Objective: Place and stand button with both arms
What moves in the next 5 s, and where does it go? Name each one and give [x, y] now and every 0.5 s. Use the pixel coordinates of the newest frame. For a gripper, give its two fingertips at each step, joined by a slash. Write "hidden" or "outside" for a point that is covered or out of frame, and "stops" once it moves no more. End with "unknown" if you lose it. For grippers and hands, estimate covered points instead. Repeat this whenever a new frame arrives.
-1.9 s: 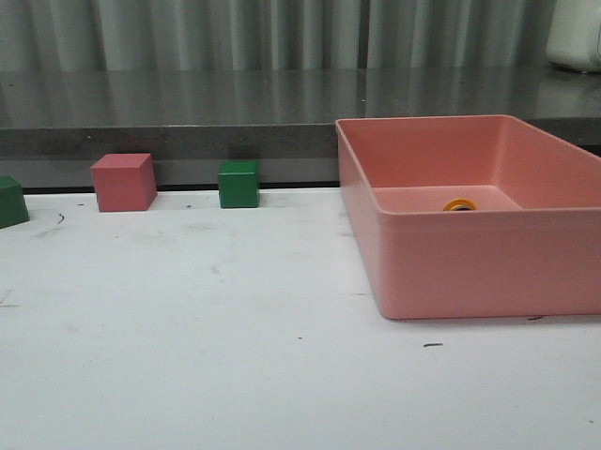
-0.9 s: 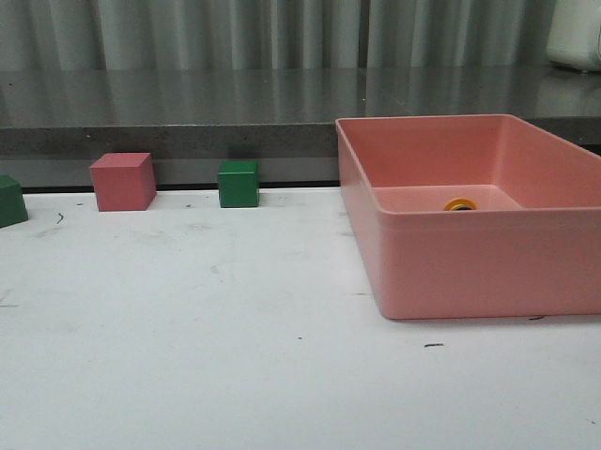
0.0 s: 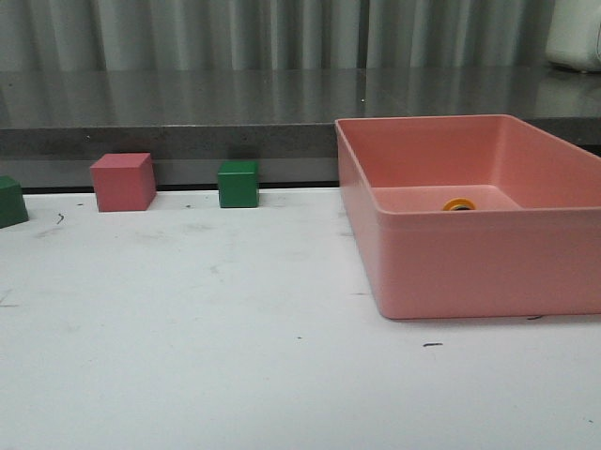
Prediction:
yellow-capped push button: [467, 235] [467, 235] [467, 235] [467, 235] [467, 235] [470, 235] [464, 136] [347, 70] [242, 183] [186, 261] [191, 273]
robot's right gripper: outside outside [452, 36]/[526, 48] [458, 145]/[527, 153] [439, 214]/[501, 221] [451, 235]/[487, 239] [438, 147]/[475, 151] [281, 44]/[323, 51] [118, 195]/[166, 195] [162, 278]/[205, 275] [158, 272]/[205, 270]

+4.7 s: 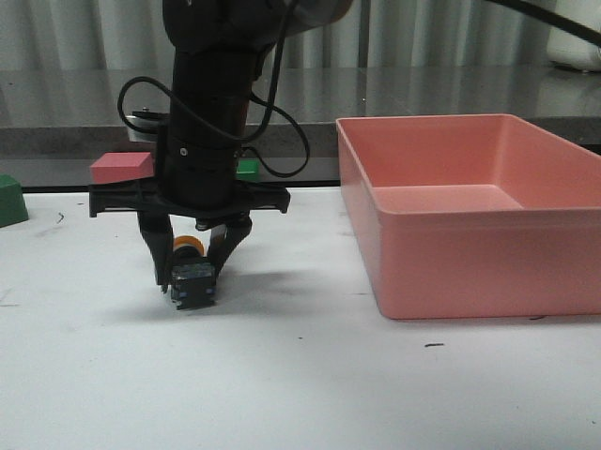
robot's right gripper: [163, 284]/[206, 281] [157, 269]/[205, 267] [158, 133]/[167, 134] [251, 59]/[251, 59] [511, 98]/[511, 98] outside outside outside stops

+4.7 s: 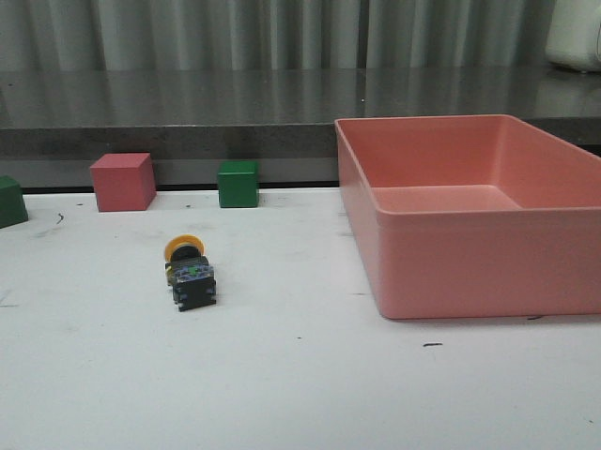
yellow-capped push button: [191, 273] [191, 273] [191, 273] [191, 273] [191, 273] [191, 273] [190, 273] [176, 243] [138, 193] [105, 180] [97, 209]
robot's left gripper: outside outside outside [85, 170]/[155, 155] [155, 251]/[221, 235] [164, 278]/[221, 264] [174, 285]/[219, 272] [165, 284]/[198, 277] [143, 179]/[175, 177] [99, 167]/[130, 167] [95, 207]/[122, 213]

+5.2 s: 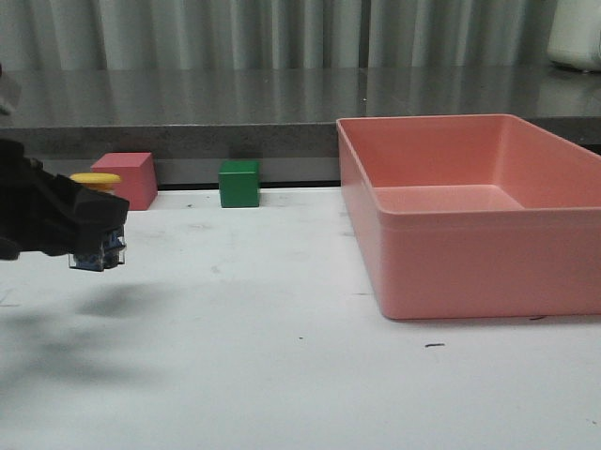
yellow-capped push button: [97, 222] [112, 255] [112, 262] [109, 266] stops
robot's left gripper: [102, 221]/[128, 228] [116, 259]/[141, 266] [116, 260]/[148, 270] [90, 214]/[136, 227] outside/[46, 111] outside outside stops

